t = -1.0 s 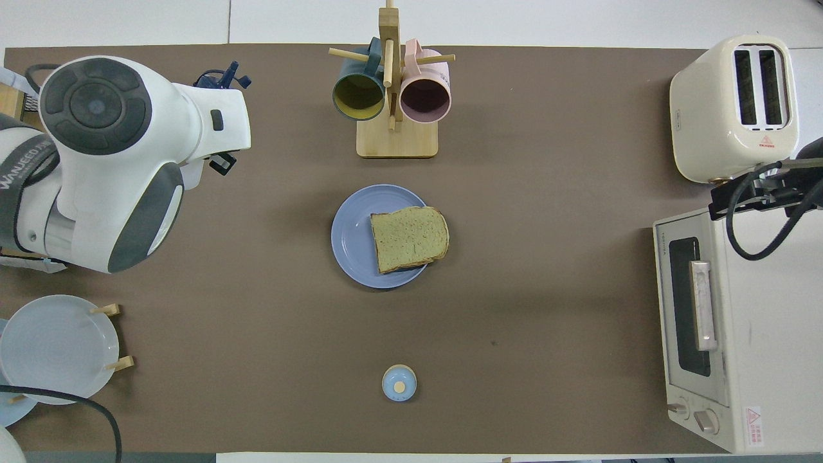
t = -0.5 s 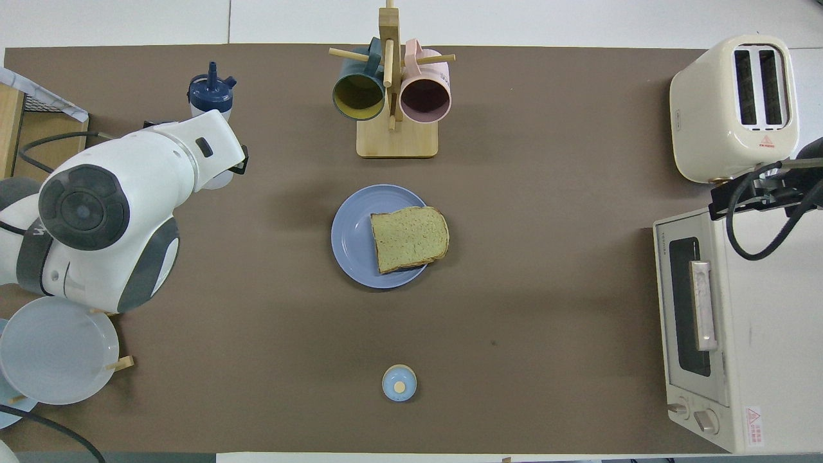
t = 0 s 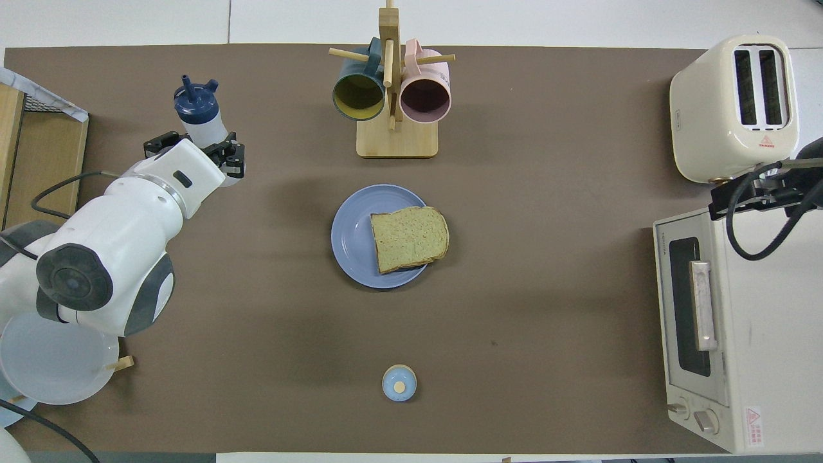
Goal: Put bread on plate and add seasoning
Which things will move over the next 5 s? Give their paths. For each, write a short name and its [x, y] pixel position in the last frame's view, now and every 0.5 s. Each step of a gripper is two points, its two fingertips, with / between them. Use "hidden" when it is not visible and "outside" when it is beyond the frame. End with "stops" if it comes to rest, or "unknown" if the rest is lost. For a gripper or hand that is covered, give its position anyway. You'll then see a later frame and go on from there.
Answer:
white seasoning bottle with blue cap: [208, 131] [221, 142] [226, 148] [240, 145] [240, 145] [243, 154] [242, 166] stops
robot's left gripper: [230, 134]/[205, 130] [241, 142]/[218, 138] [245, 147]/[223, 143] [258, 147]/[238, 143] [257, 147]/[239, 144] [268, 161]/[225, 153] [269, 173]/[225, 164] [264, 183]/[219, 175] [259, 201]/[213, 192] [278, 222]/[228, 211] [289, 218]/[230, 210]

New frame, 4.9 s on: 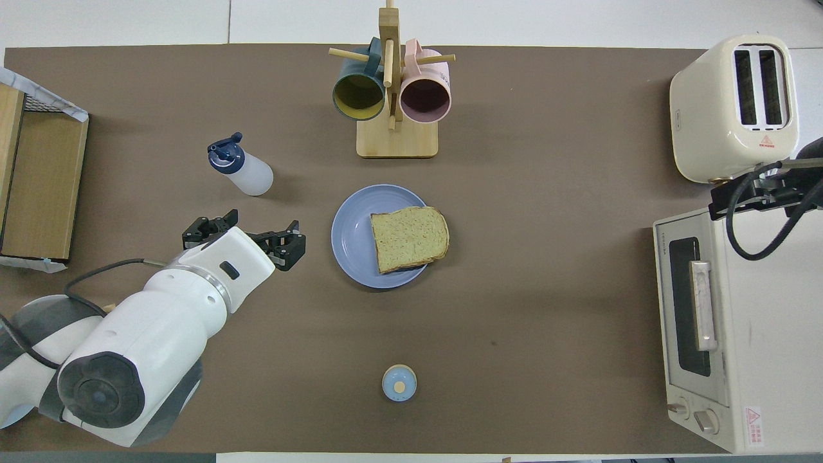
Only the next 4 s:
robot's left gripper: [292, 223]/[236, 214] [267, 207]/[201, 205] [174, 202]/[99, 205] [49, 234]/outside [56, 261]/outside [59, 258]/outside [52, 217]/outside [76, 223]/[4, 227] [65, 217]/outside

